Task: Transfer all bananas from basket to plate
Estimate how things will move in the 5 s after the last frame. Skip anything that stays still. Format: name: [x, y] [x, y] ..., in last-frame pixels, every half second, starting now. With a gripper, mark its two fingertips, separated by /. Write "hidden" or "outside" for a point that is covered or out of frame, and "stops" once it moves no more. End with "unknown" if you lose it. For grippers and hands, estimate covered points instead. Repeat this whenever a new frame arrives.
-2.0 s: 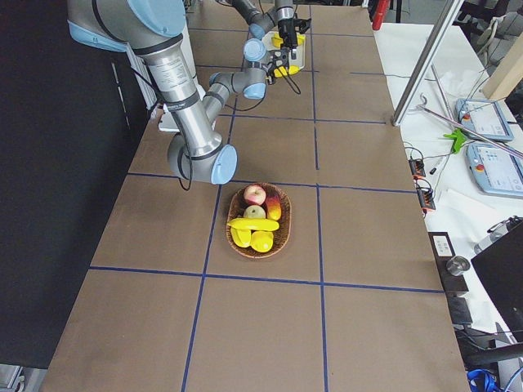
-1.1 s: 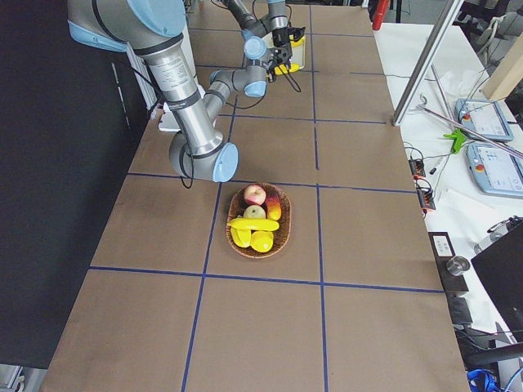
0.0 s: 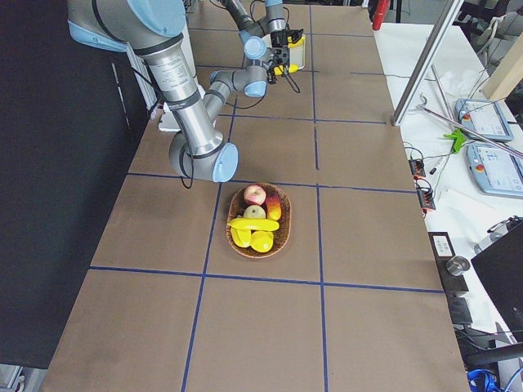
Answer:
curved yellow banana: [284, 69] [284, 63] [284, 56] [284, 49] [287, 48] stops
robot's left gripper: [282, 79]/[284, 77] [283, 78]/[285, 77] [284, 69]/[287, 68] [284, 55]/[287, 56] [288, 49]/[292, 50] [289, 41]/[295, 43] [290, 32]/[297, 32] [282, 40]/[287, 40] [274, 50]/[277, 52] [275, 52]/[276, 55] [274, 56]/[275, 63]
robot's right gripper: [273, 64]/[275, 78] [273, 66]/[275, 86] [275, 81]/[274, 99] [273, 90]/[272, 107] [271, 91]/[271, 107] [271, 89]/[271, 106] [272, 97]/[272, 114] [263, 119]/[267, 135] [257, 139]/[264, 155] [255, 148]/[263, 165] [252, 167]/[261, 186]

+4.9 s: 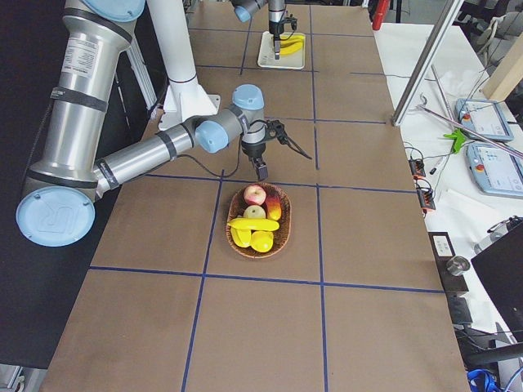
long yellow banana: [253, 224] [253, 224] [253, 224] [253, 224] [253, 224] [262, 207] [272, 185] [283, 163] [288, 134] [289, 108] [284, 97]
robot's left gripper: [274, 55]/[274, 61] [274, 58]/[274, 66] [274, 58]/[274, 66] [274, 58]/[274, 66] [274, 58]/[274, 66] [273, 57]/[274, 65] [273, 57]/[274, 65] [273, 58]/[273, 65] [270, 59]/[273, 64] [268, 60]/[274, 63] [265, 63]/[273, 63]
robot's right gripper: [252, 162]/[261, 180] [250, 191]/[257, 212] [250, 210]/[254, 233] [250, 213]/[253, 236] [246, 215]/[248, 234] [246, 218]/[247, 229] [251, 203]/[254, 212] [272, 167]/[275, 177] [280, 128]/[282, 137] [278, 102]/[279, 110] [271, 87]/[272, 95]

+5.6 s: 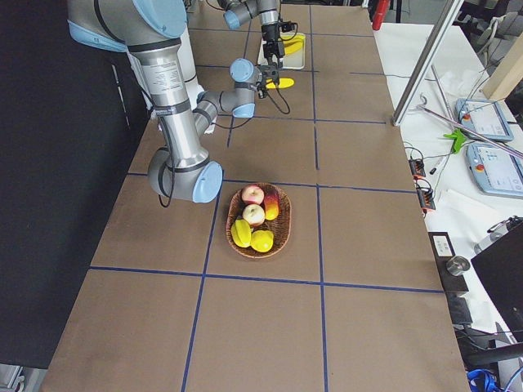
long yellow banana: [278, 83] [277, 81] [277, 79] [276, 78] [277, 77] [277, 77] [277, 76] [276, 76] [278, 71] [279, 65] [282, 58]
robot's left gripper: [270, 70]/[278, 70] [270, 75]/[280, 75] [270, 79]/[280, 79] [271, 82]/[279, 82] [272, 83]/[279, 83] [272, 83]/[278, 83] [273, 83]/[277, 83] [273, 83]/[277, 83] [274, 82]/[278, 83] [278, 72]/[281, 74] [285, 59]/[288, 62]
robot's right gripper: [265, 81]/[267, 89] [265, 77]/[266, 86] [263, 76]/[264, 84] [263, 75]/[264, 84] [263, 76]/[264, 84] [263, 76]/[264, 84] [263, 73]/[264, 85] [265, 73]/[266, 93] [275, 92]/[275, 112] [277, 121]/[278, 139] [275, 144]/[280, 162]

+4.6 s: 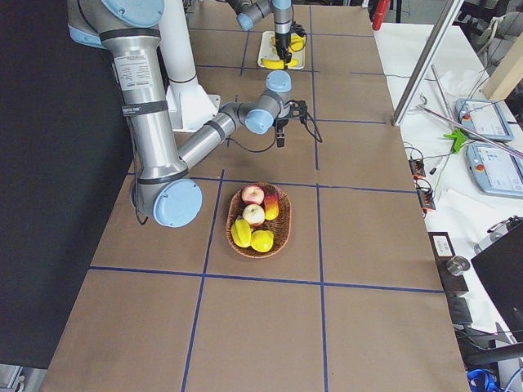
long yellow banana: [279, 64] [283, 57] [287, 50] stops
robot's left gripper: [280, 68]/[283, 71] [285, 57]/[288, 60] [288, 52]/[291, 55] [288, 53]/[291, 56] [286, 51]/[288, 55] [287, 41]/[292, 50] [293, 23]/[291, 32] [296, 1]/[291, 10] outside outside outside
robot's right gripper: [278, 127]/[280, 145] [274, 148]/[280, 165] [273, 151]/[280, 168] [273, 151]/[279, 168] [272, 151]/[279, 168] [273, 152]/[279, 169] [273, 169]/[282, 187] [274, 192]/[286, 212] [271, 211]/[283, 234] [264, 232]/[271, 259] [264, 240]/[269, 268]

